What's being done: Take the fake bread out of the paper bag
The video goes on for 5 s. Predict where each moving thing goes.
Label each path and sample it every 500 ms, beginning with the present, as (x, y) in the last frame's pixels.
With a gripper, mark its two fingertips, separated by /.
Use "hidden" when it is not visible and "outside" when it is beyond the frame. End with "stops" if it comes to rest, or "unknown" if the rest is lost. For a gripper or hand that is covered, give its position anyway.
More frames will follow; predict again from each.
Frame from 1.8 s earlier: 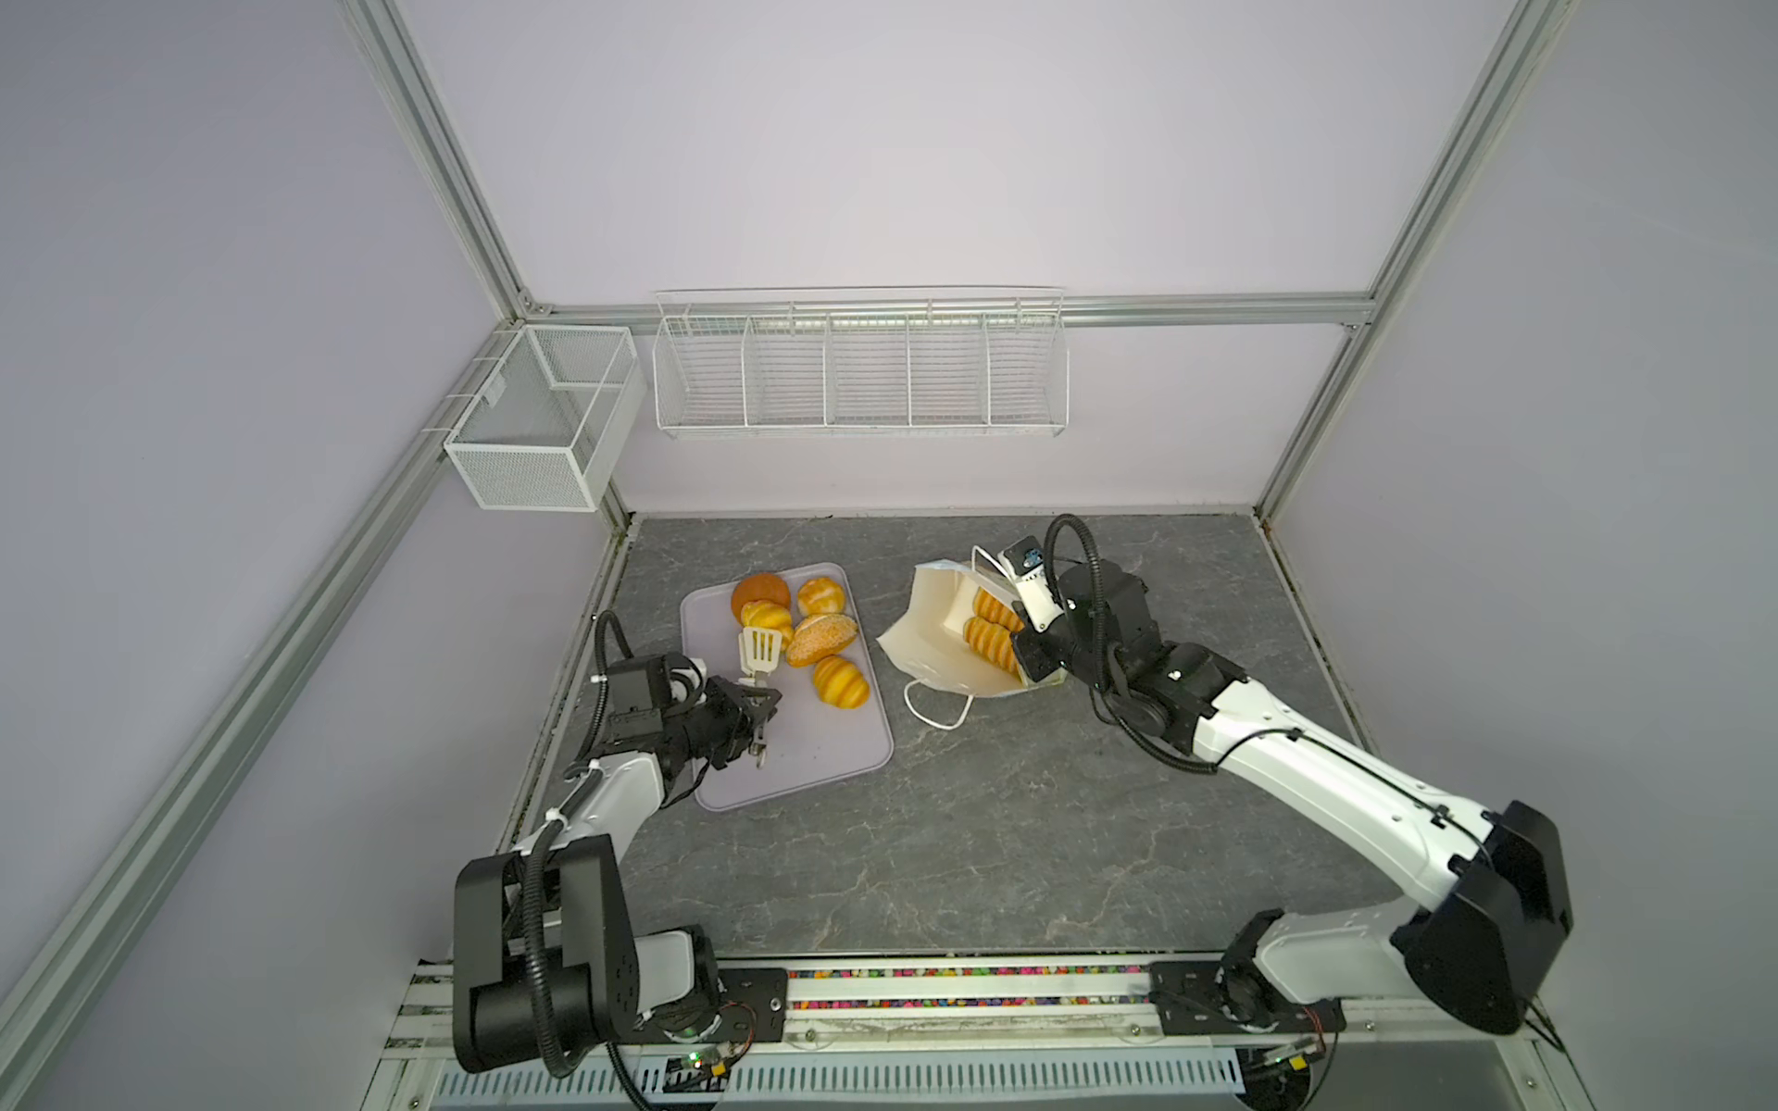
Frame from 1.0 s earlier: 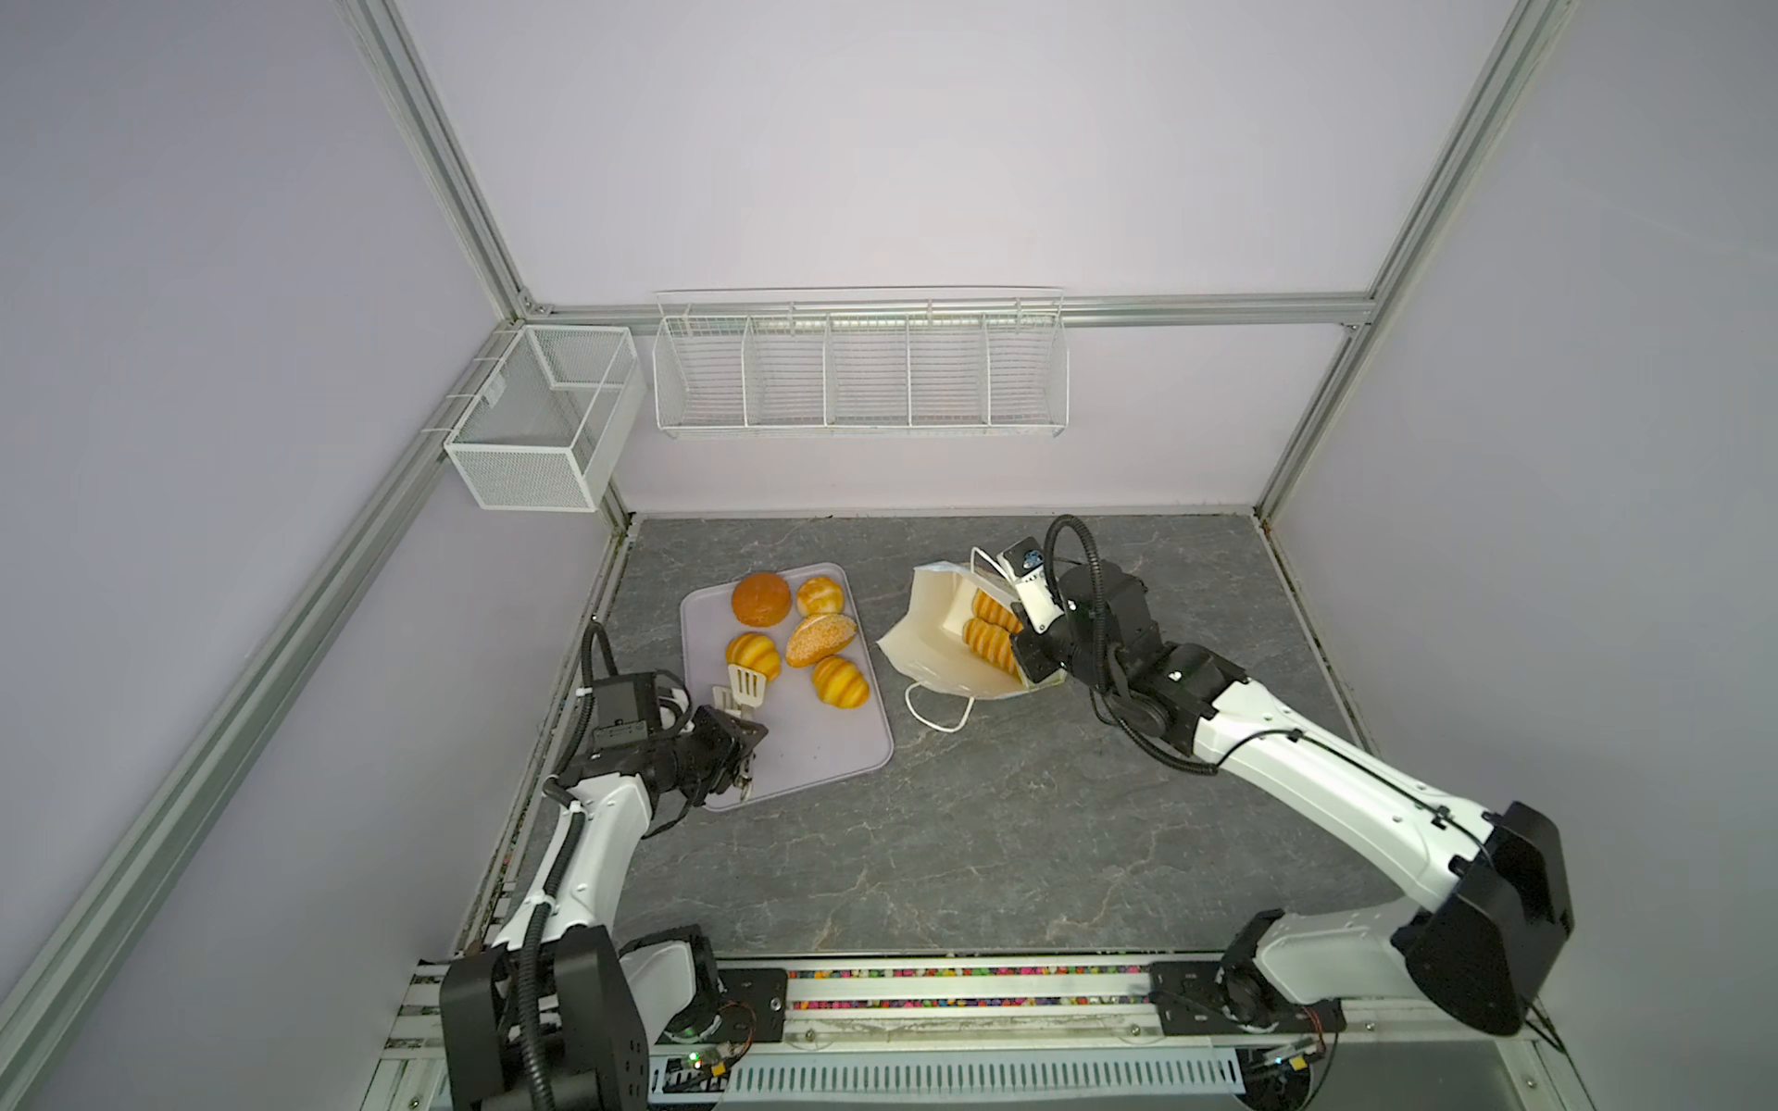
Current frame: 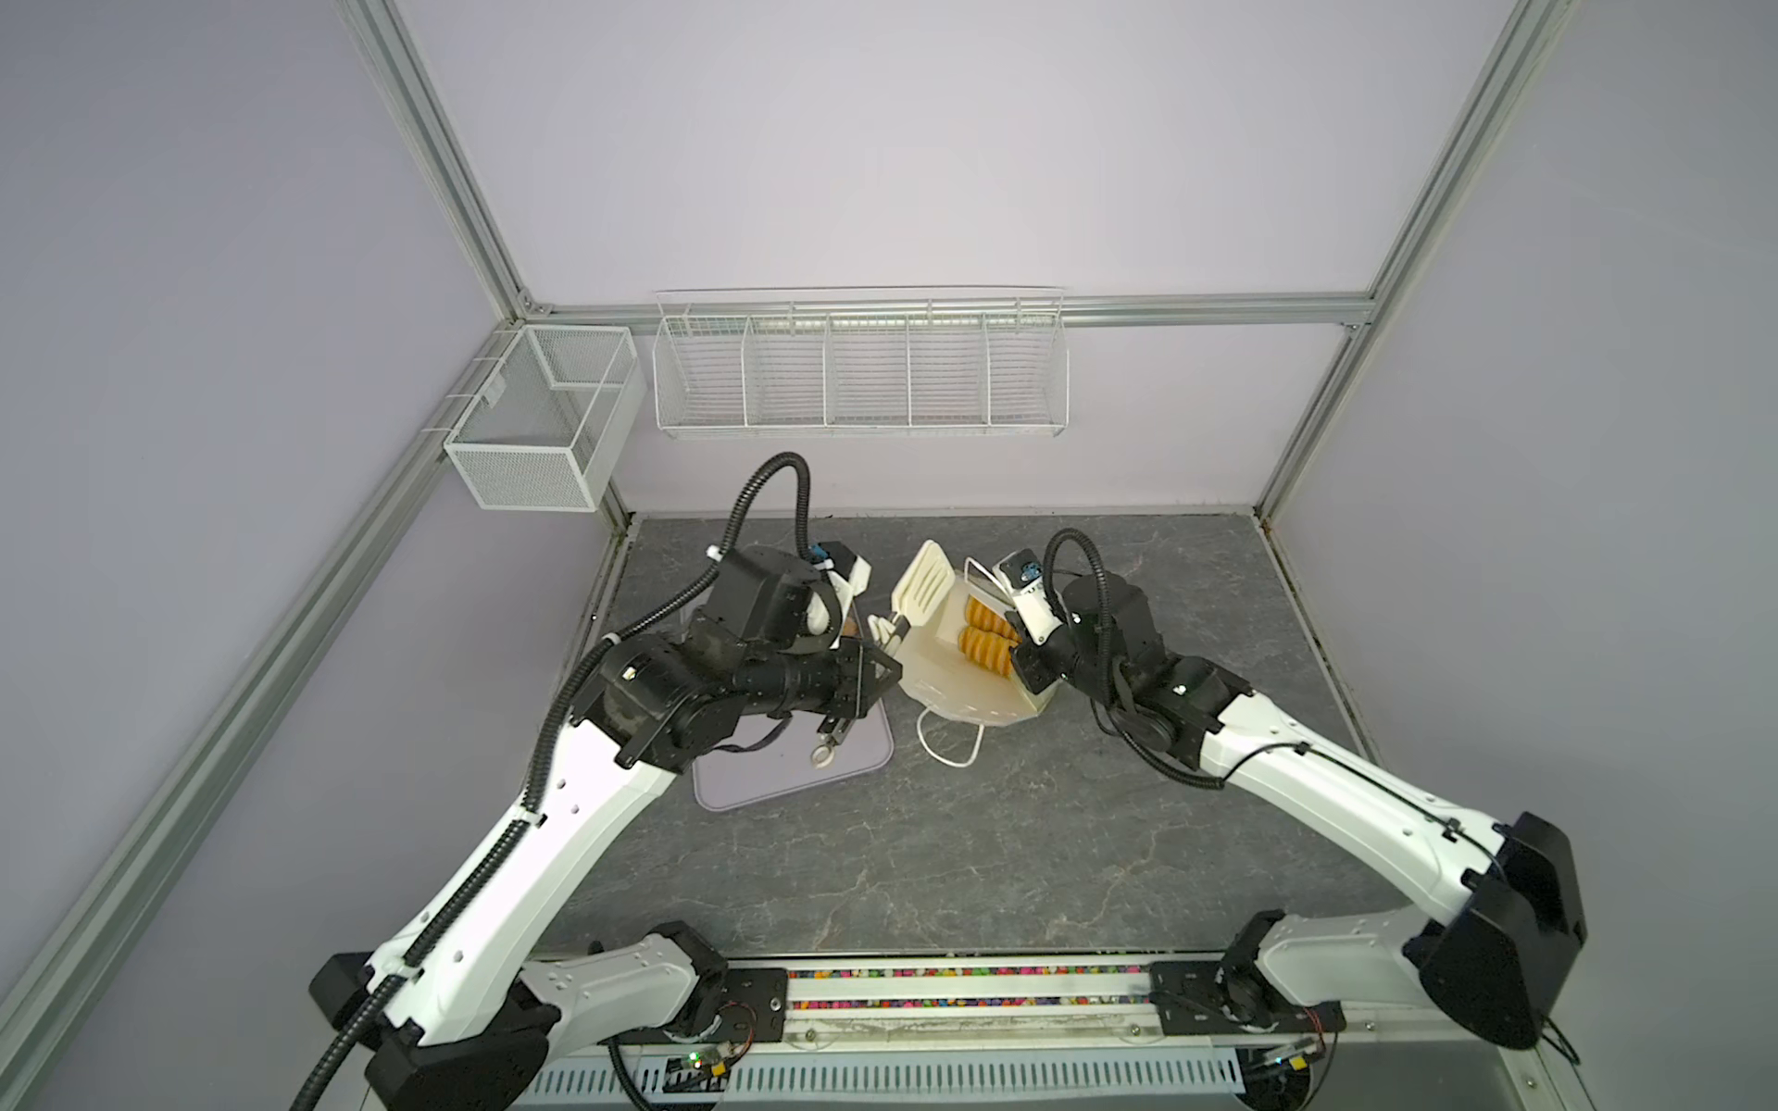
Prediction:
white slotted tongs: (878, 653) (898, 710) (902, 752) (894, 764) (883, 757) (870, 747) (878, 724) (921, 710) (940, 713) stops
left gripper: (897, 667)/(889, 683) (913, 710)/(905, 727) (915, 748)/(906, 763) (907, 761)/(899, 775) (897, 754)/(889, 771) (886, 739)/(877, 756) (895, 716)/(886, 735) (935, 704)/(927, 722) (956, 712)/(945, 726) stops
right gripper: (997, 583)/(1003, 592) (1001, 573)/(1007, 582) (991, 579)/(997, 588) (968, 605)/(974, 614) (959, 616)/(965, 624) (959, 619)/(964, 627) (961, 617)/(966, 625) (968, 601)/(973, 609) (985, 593)/(991, 601) (991, 614)/(997, 622) (982, 621)/(988, 629)

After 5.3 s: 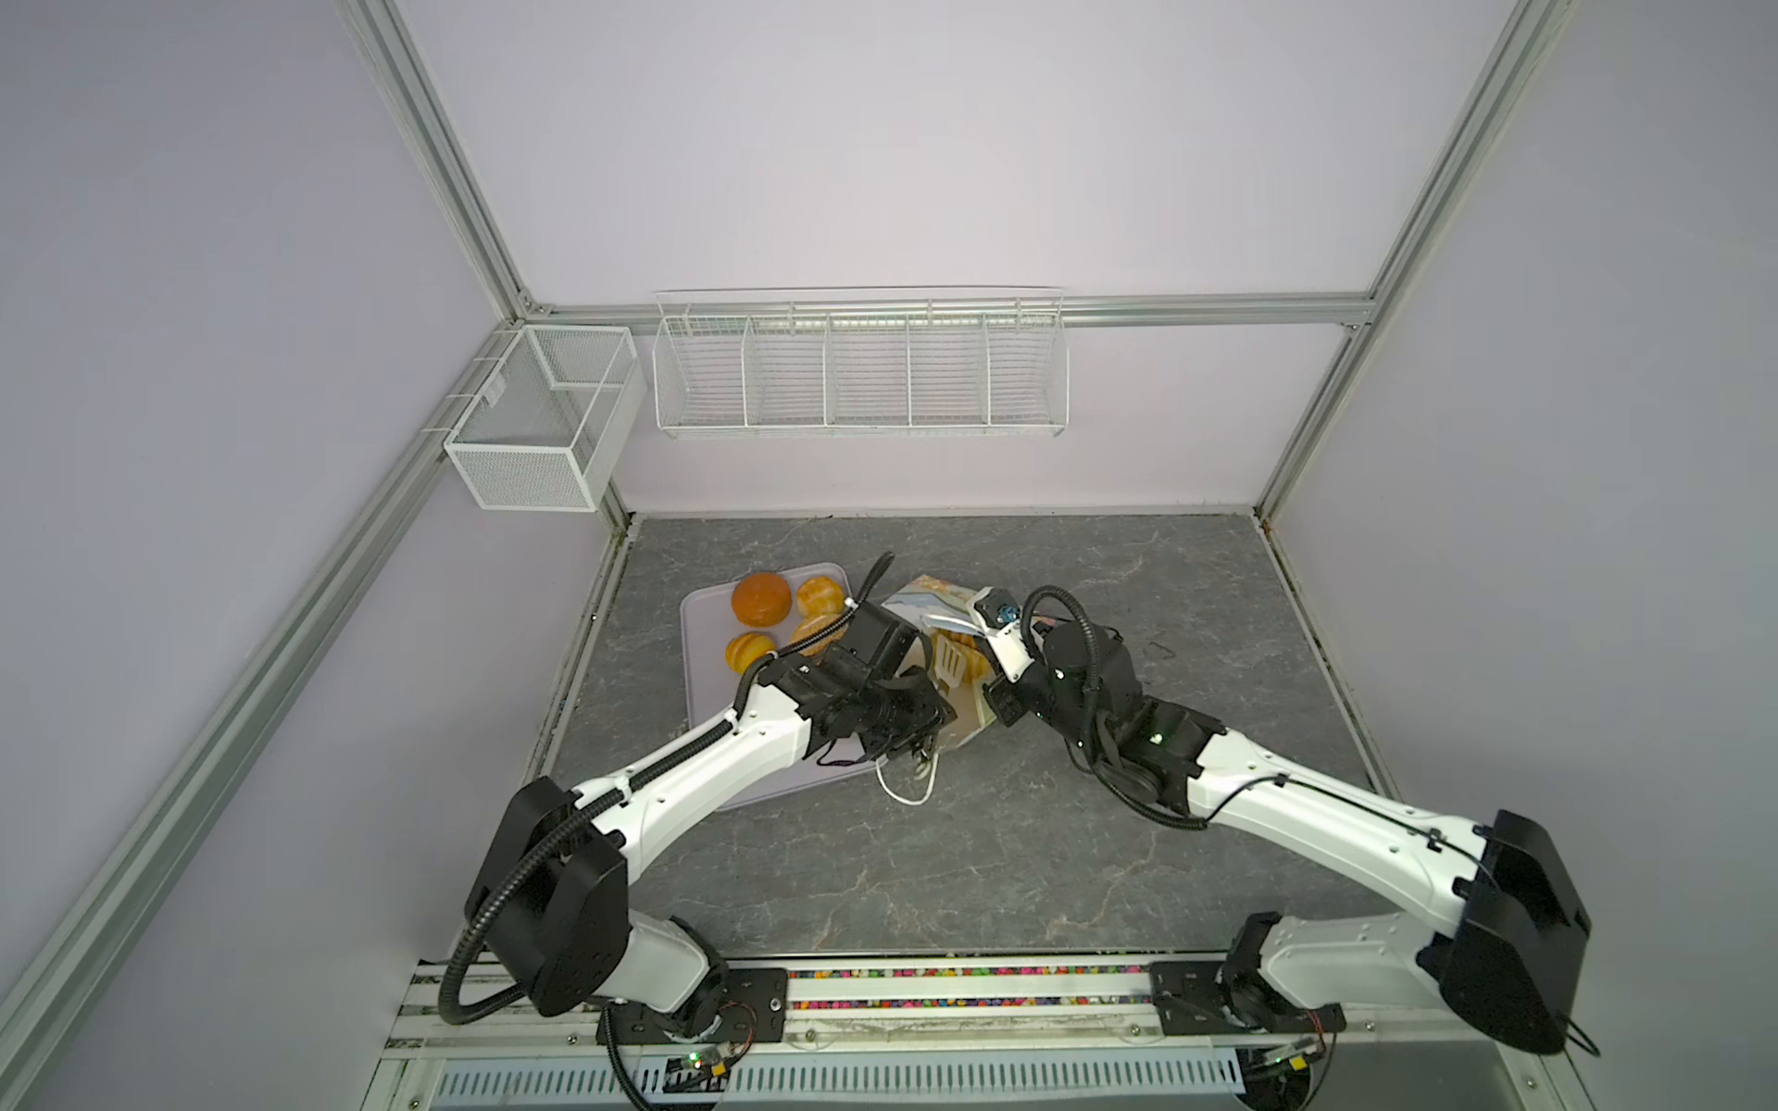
white slotted tongs: (939, 703) (953, 694) (945, 695) (940, 703) (942, 695) (946, 687) (956, 679) (961, 673) (951, 683) (933, 698) (936, 699)
left gripper: (953, 708)/(944, 722) (970, 703)/(961, 717) (962, 702)/(954, 717) (959, 703)/(950, 719) (963, 693)/(954, 709) (967, 688)/(959, 704) (972, 683)/(964, 700) (975, 679)/(967, 696) (967, 689)/(958, 705) (952, 702)/(943, 719) (956, 699)/(947, 715)

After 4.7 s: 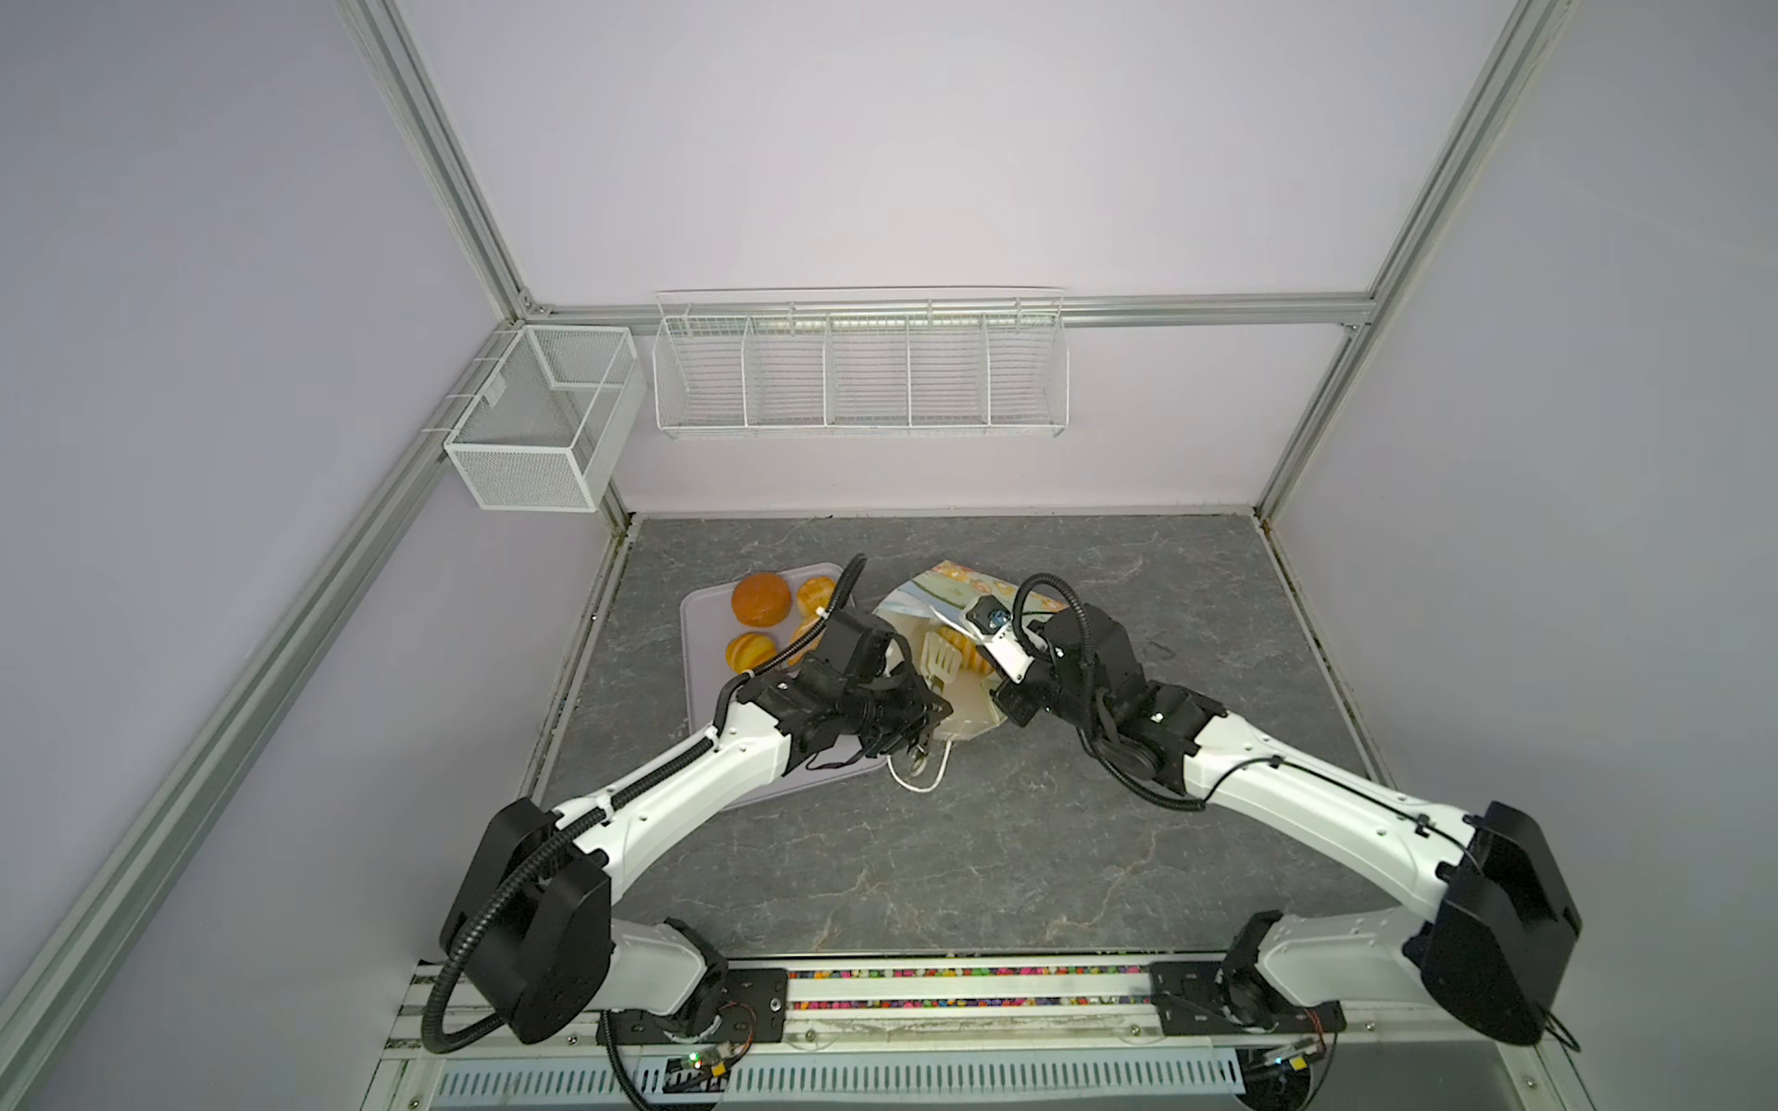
white slotted tongs: (928, 703) (942, 697) (949, 686) (949, 683) (931, 687) (908, 695) (895, 699) (858, 693) (782, 674) (731, 700) (713, 701)
printed paper bag: (956, 644) (964, 642) (970, 634) (970, 633) (967, 640) (965, 642) (967, 642) (970, 640) (970, 635) (1002, 629) (1016, 626)
long ridged bread loaf: (961, 650) (959, 647) (962, 643) (964, 642) (962, 646) (953, 641) (947, 632) (912, 611) (832, 569) hidden (720, 711)
left gripper: (947, 705)/(939, 722) (961, 694)/(953, 711) (967, 687)/(959, 703) (966, 683)/(957, 700) (947, 687)/(939, 704) (927, 700)/(918, 716) (913, 709)/(905, 726) (876, 707)/(867, 726) (801, 690)/(790, 716) (746, 708)/(727, 718) (727, 713)/(703, 715)
right gripper: (970, 625)/(975, 633) (970, 630)/(975, 639) (970, 632)/(975, 641) (970, 631)/(975, 640) (972, 626)/(977, 635) (972, 618)/(978, 627) (983, 609)/(989, 617) (997, 596)/(1003, 604) (1010, 579)/(1016, 588) (1049, 555)/(1054, 563) (1071, 549)/(1077, 558)

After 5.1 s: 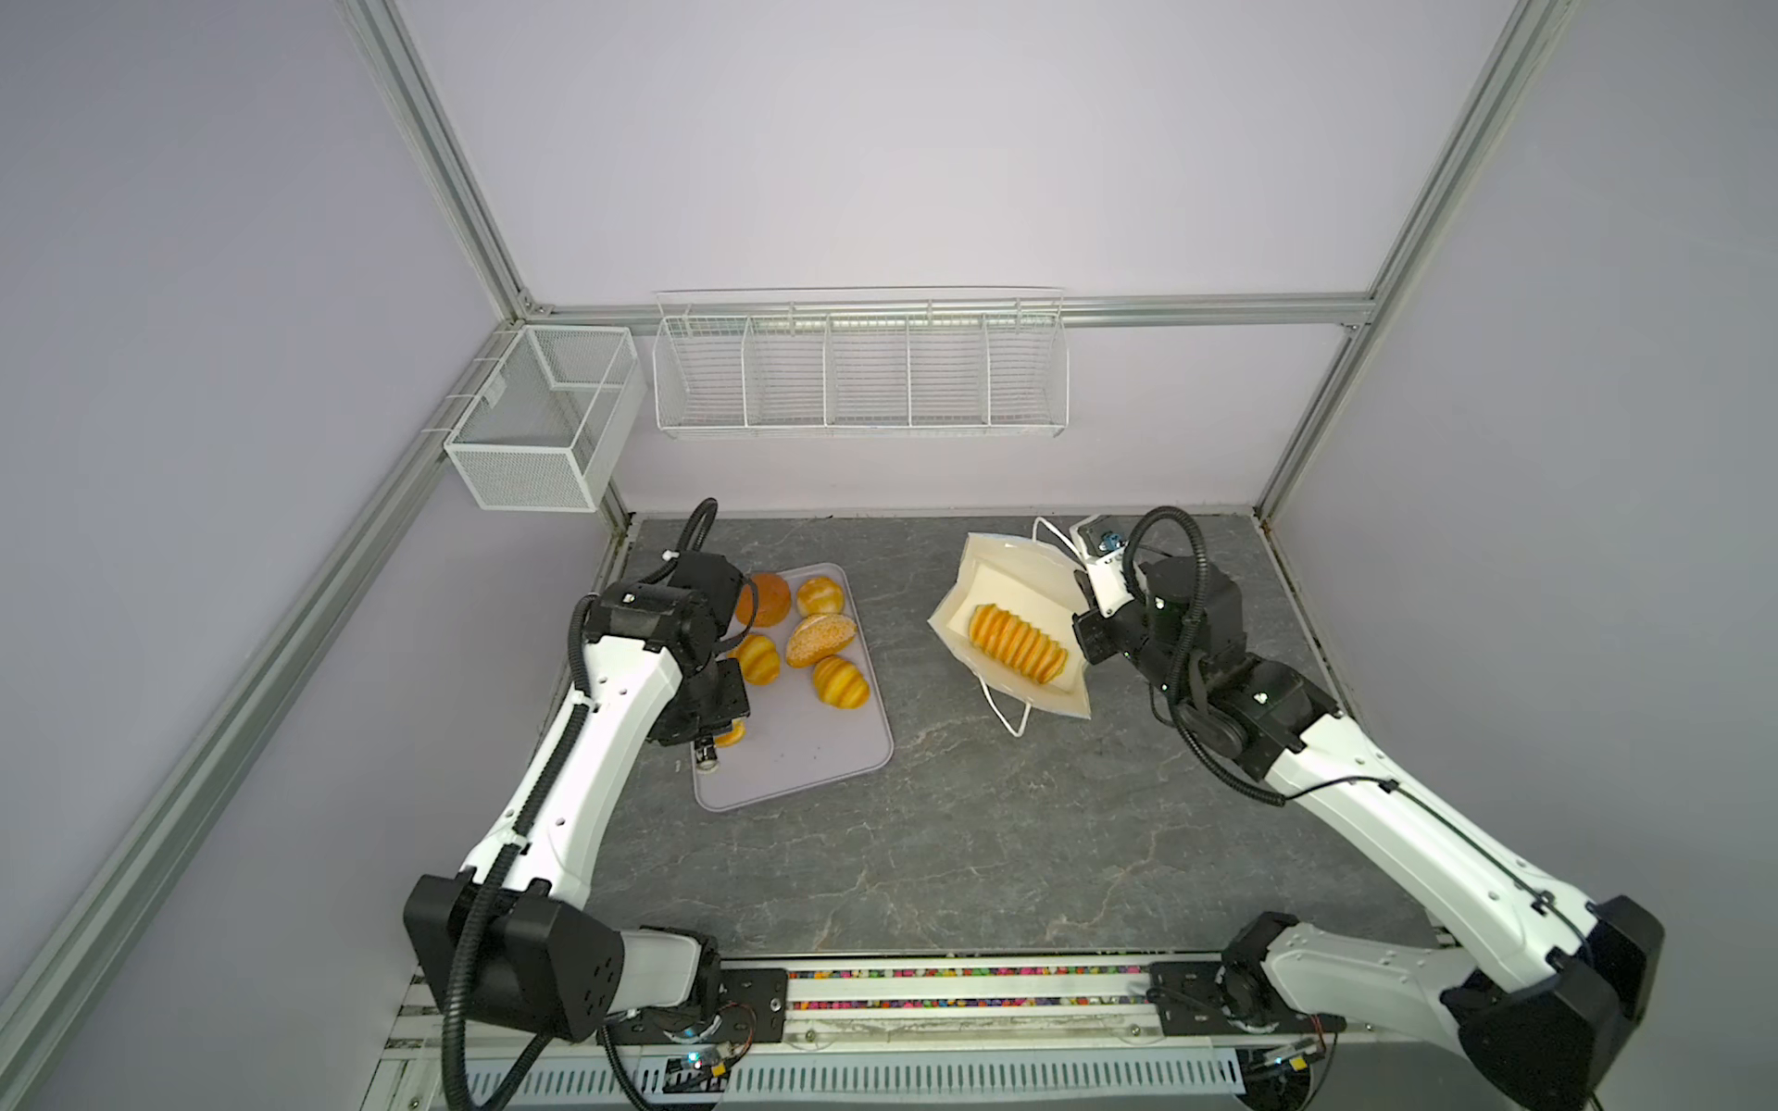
white slotted tongs: (711, 697) (717, 689) (725, 678) (725, 670) (728, 650) (765, 648) (817, 665) (925, 691) (958, 702) (946, 690) (962, 675)
printed paper bag: (1017, 625) (1026, 636) (1022, 636) (1020, 636) (1024, 629) (1055, 571) (1037, 597) (1024, 635) (1016, 653) stops
long ridged bread loaf: (1017, 644) (1028, 653) (1028, 653) (1028, 655) (1033, 655) (1064, 603) hidden (1022, 636) (1025, 639) hidden hidden
left gripper: (725, 711)/(700, 714) (729, 703)/(704, 706) (738, 689)/(714, 692) (737, 682)/(711, 684) (739, 664)/(714, 666) (776, 654)/(754, 663) (828, 664)/(812, 676) (934, 689)/(922, 702) (969, 700)/(958, 713) (961, 694)/(950, 707) (977, 684)/(966, 698)
right gripper: (1075, 550)/(1081, 558) (1075, 553)/(1081, 561) (1075, 553)/(1080, 562) (1073, 555)/(1078, 564) (1072, 546)/(1078, 554) (1077, 495)/(1082, 504) (1023, 552)/(1028, 561) (1027, 590)/(1032, 598) (1032, 601)/(1038, 609) (1012, 615)/(1018, 623) (1008, 618)/(1013, 626)

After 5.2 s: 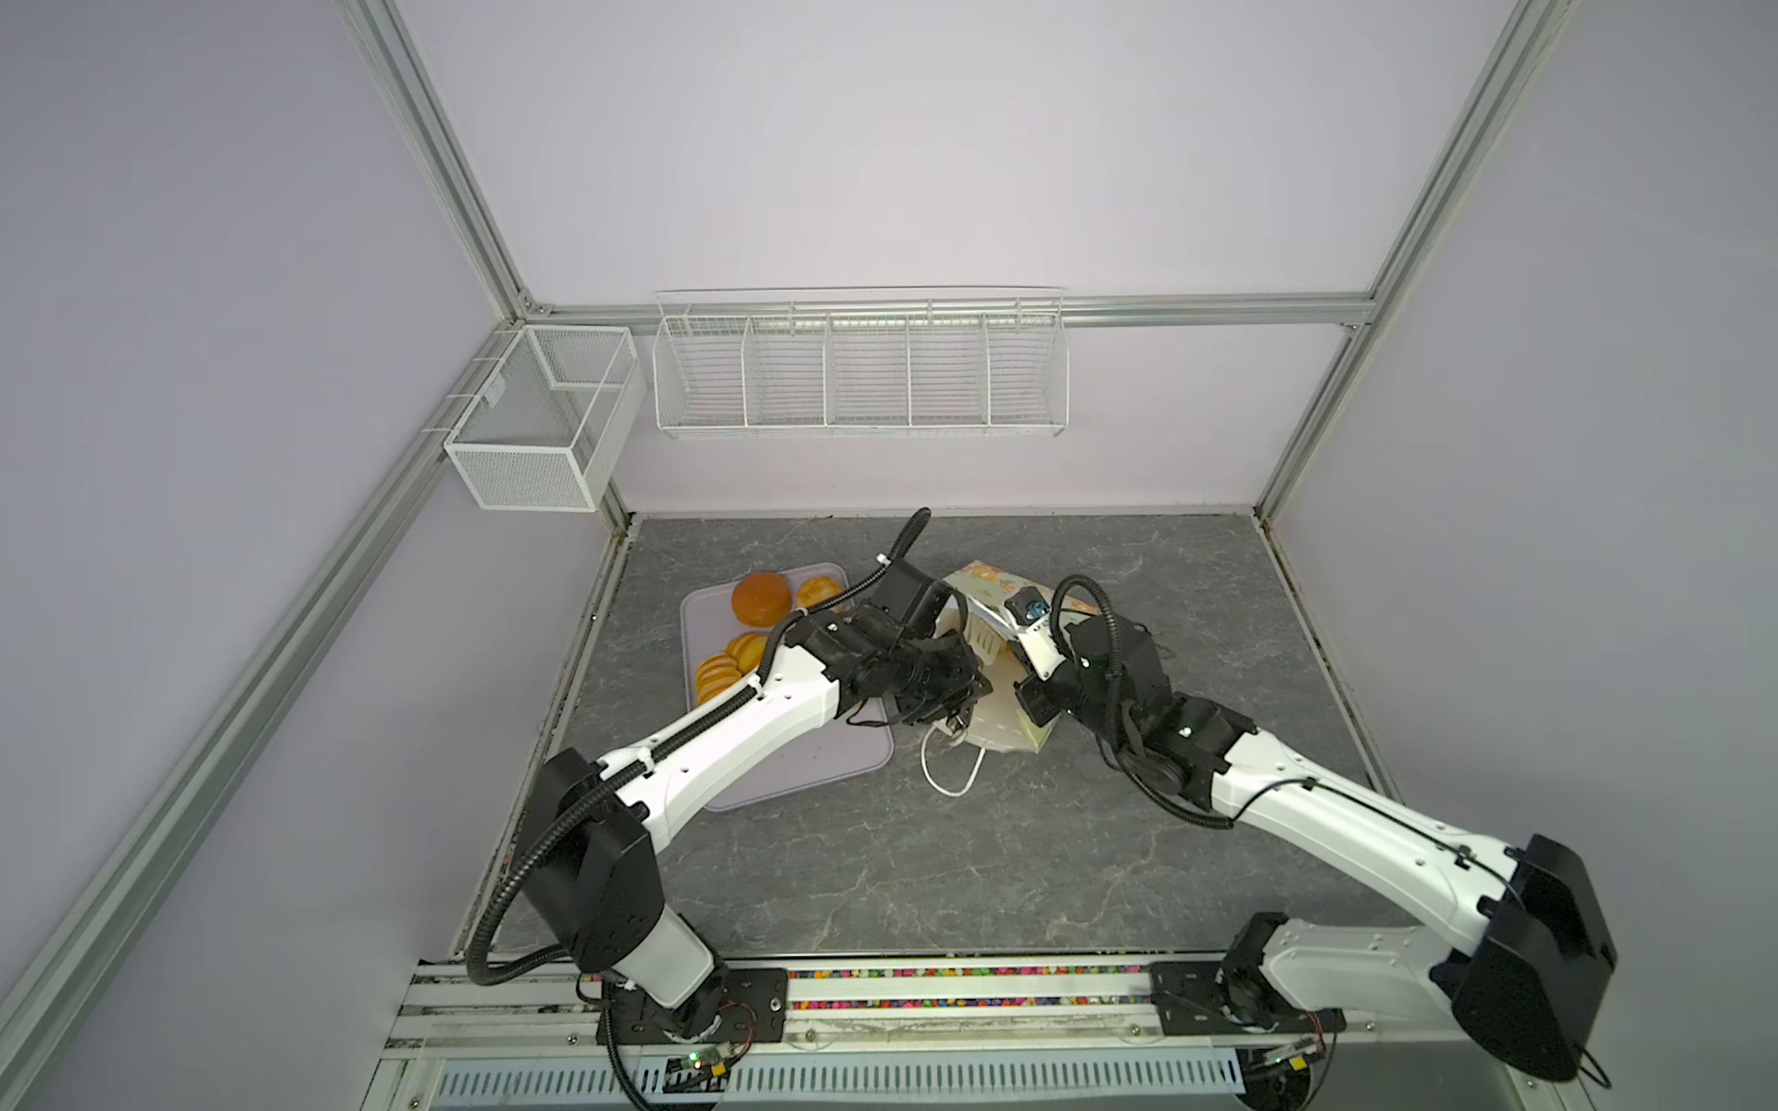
right gripper: (1008, 617)/(1014, 625) (1014, 611)/(1020, 619) (1011, 617)/(1017, 625) (1010, 624)/(1015, 632) (1004, 629)/(1010, 638) (997, 639)/(1003, 647) (995, 642)/(1000, 650) (993, 648)/(998, 657) (991, 657)/(996, 665) (987, 666)/(993, 674) (978, 675)/(983, 683)

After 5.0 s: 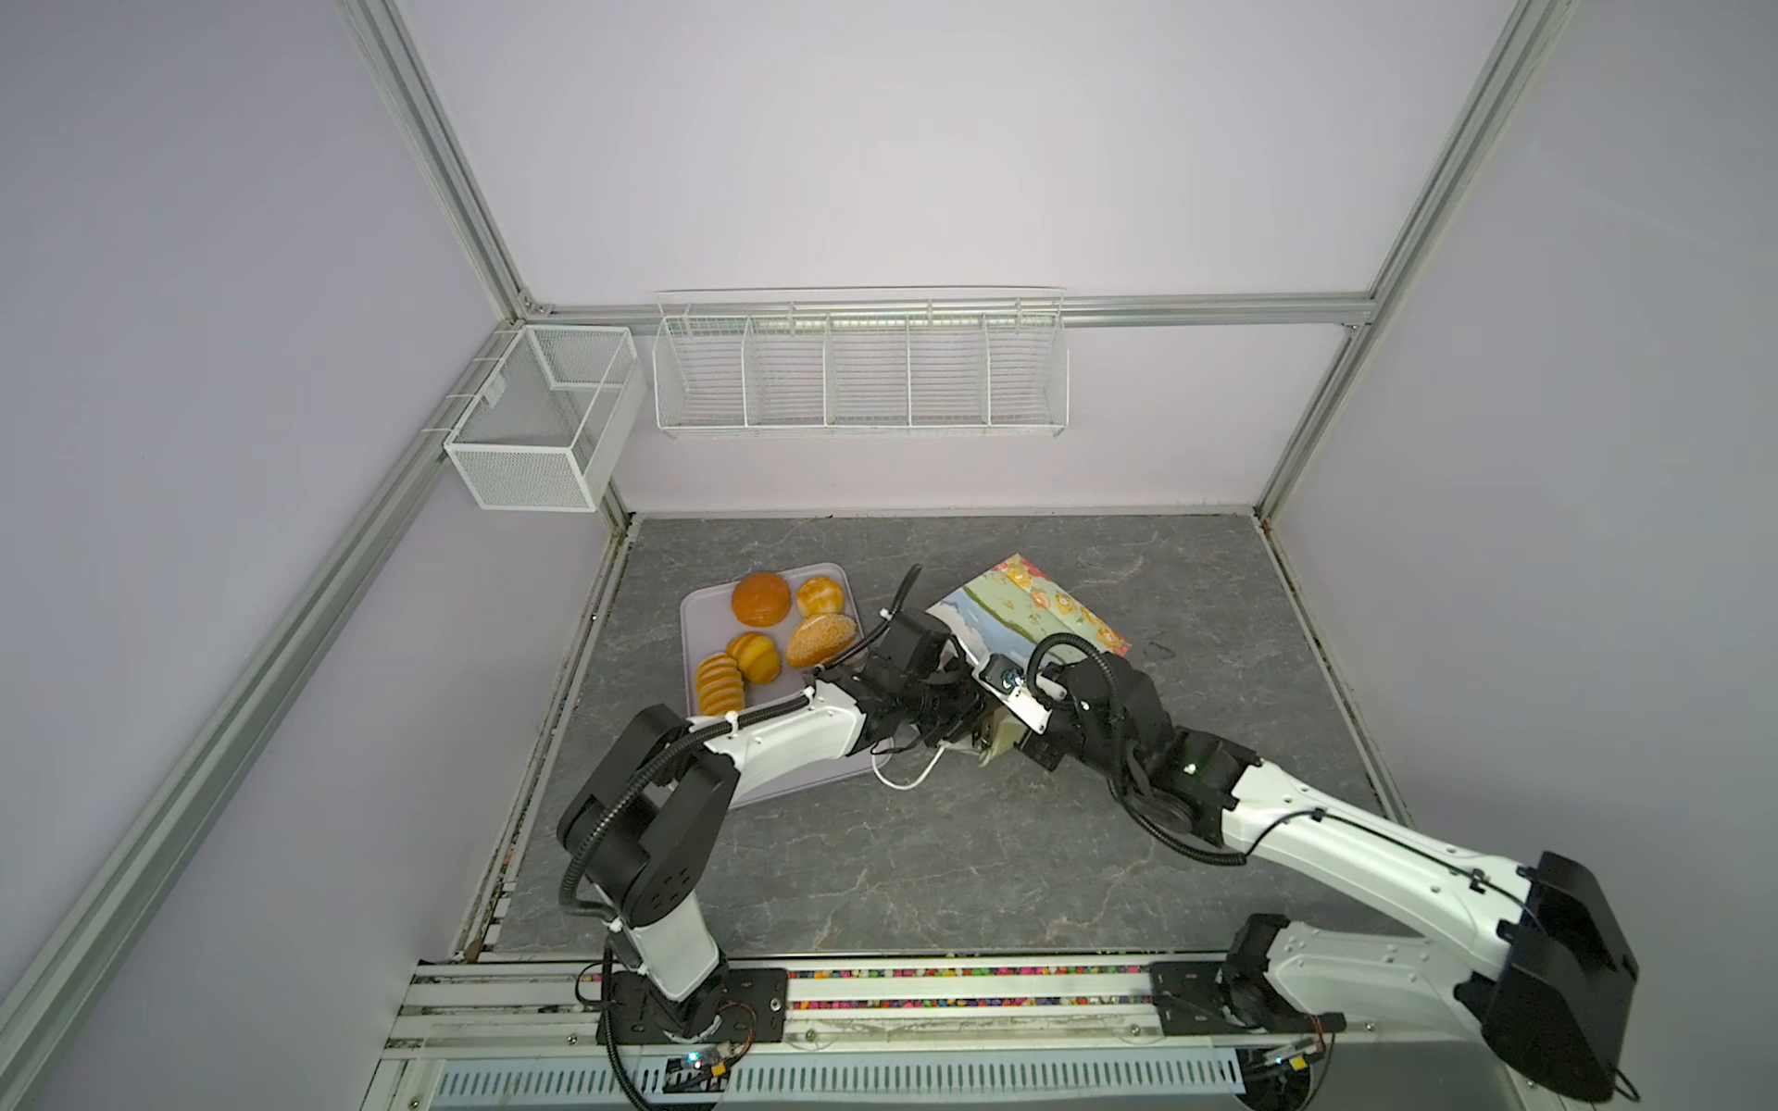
printed paper bag: (1025, 644) (1022, 644) (1025, 646) (1028, 647) (1025, 644) (1019, 640) (1012, 636) (1011, 632) (1021, 619) (1031, 599) (1031, 594)

